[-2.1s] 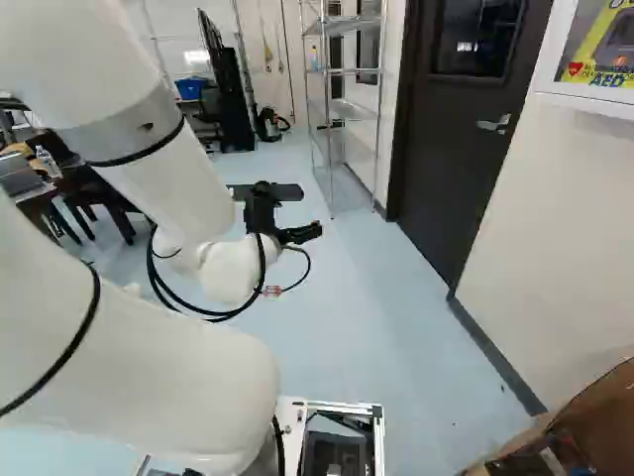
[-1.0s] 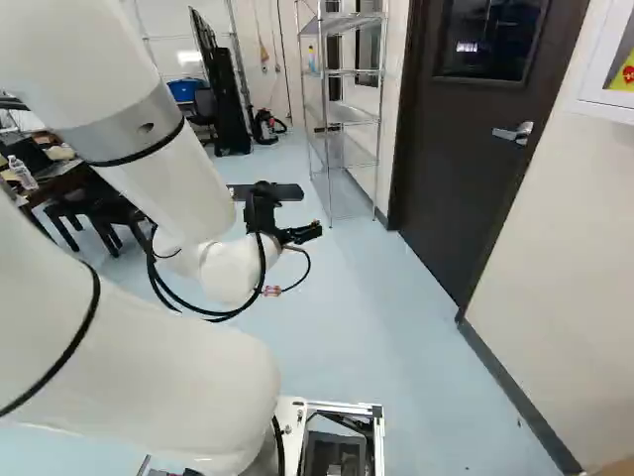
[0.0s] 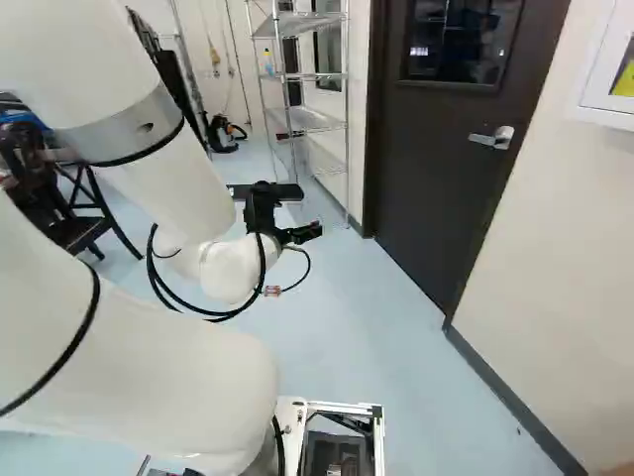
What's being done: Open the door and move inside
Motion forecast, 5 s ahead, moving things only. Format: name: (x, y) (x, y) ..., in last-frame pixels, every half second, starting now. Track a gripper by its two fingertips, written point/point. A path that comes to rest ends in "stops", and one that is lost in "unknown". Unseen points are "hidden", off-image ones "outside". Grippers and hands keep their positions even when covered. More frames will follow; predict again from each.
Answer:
dark door with window and lever handle: (452, 130) (409, 131) (368, 134) (331, 137) (301, 139) (279, 141) (278, 143) (283, 145) (288, 147) stops
black robot gripper: (318, 226)/(267, 224) (318, 226)/(267, 224) (318, 226)/(267, 224) (318, 226)/(267, 224) (318, 226)/(267, 224) (318, 226)/(267, 224) (319, 222)/(269, 220) (321, 217)/(271, 215) (322, 211)/(272, 209) (328, 197)/(278, 195) (333, 183)/(283, 181)

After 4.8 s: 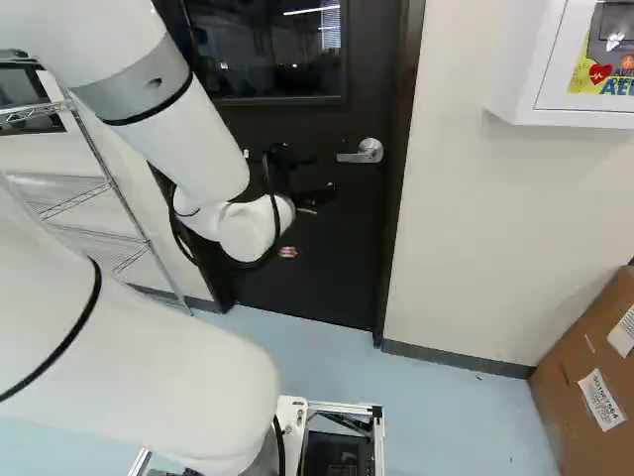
black robot gripper: (332, 188)/(281, 186) (336, 175)/(285, 173) (340, 160)/(289, 158) (346, 146)/(294, 144) (353, 138)/(304, 136) (351, 138)/(305, 136) (348, 146)/(305, 144) (346, 156)/(306, 154) (345, 166)/(307, 164) (345, 177)/(308, 175) (345, 185)/(309, 183)

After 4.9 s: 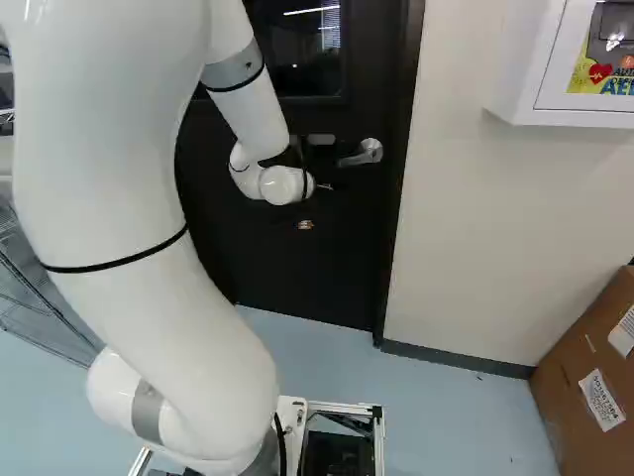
black robot gripper: (345, 184)/(309, 182) (344, 187)/(308, 185) (342, 187)/(303, 185) (340, 181)/(298, 179) (340, 169)/(296, 167) (342, 156)/(297, 154) (349, 143)/(302, 141) (354, 142)/(310, 140) (356, 152)/(315, 150) (356, 164)/(317, 162) (356, 174)/(319, 172)

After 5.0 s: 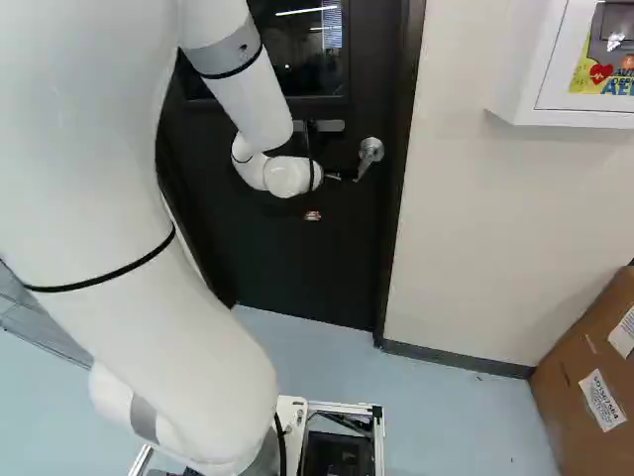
black robot gripper: (356, 175)/(319, 173) (356, 183)/(320, 181) (356, 186)/(322, 184) (363, 188)/(329, 184) (367, 186)/(335, 181) (370, 183)/(339, 177) (373, 180)/(344, 173) (373, 176)/(346, 168) (368, 176)/(342, 168) (365, 174)/(338, 166) (357, 171)/(332, 163)

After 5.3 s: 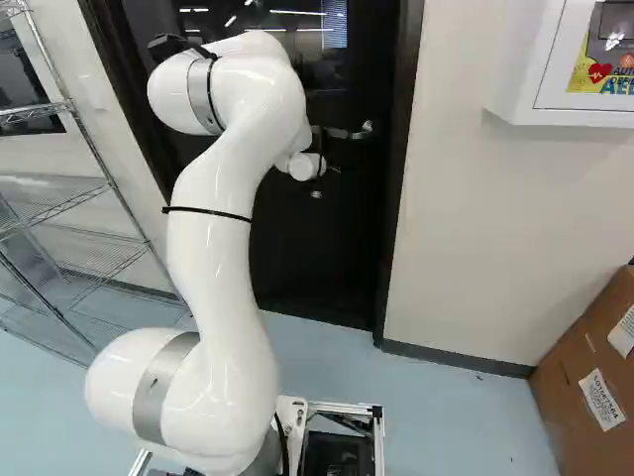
black robot gripper: (353, 169)/(328, 162) (347, 168)/(323, 162) (344, 169)/(318, 163) (340, 170)/(312, 165) (333, 172)/(304, 168) (326, 174)/(295, 172) (321, 177)/(289, 176) (320, 184)/(285, 183) (319, 190)/(282, 190) (317, 199)/(277, 199) (316, 204)/(273, 204)

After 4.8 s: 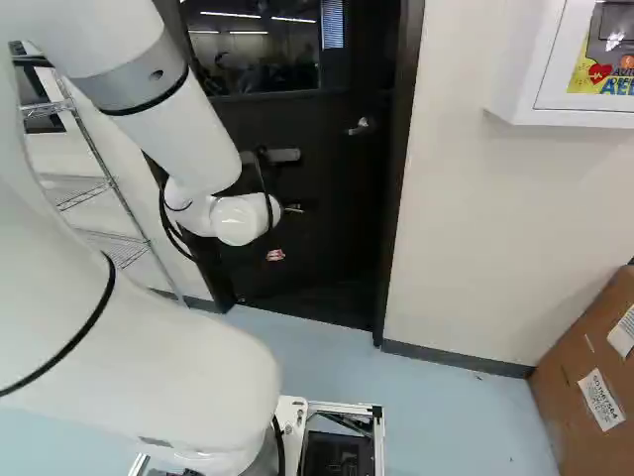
dark door with window and lever handle: (282, 134) (283, 134) (283, 134) (280, 137) (276, 141) (273, 145) (269, 150) (269, 152) (266, 161) stops

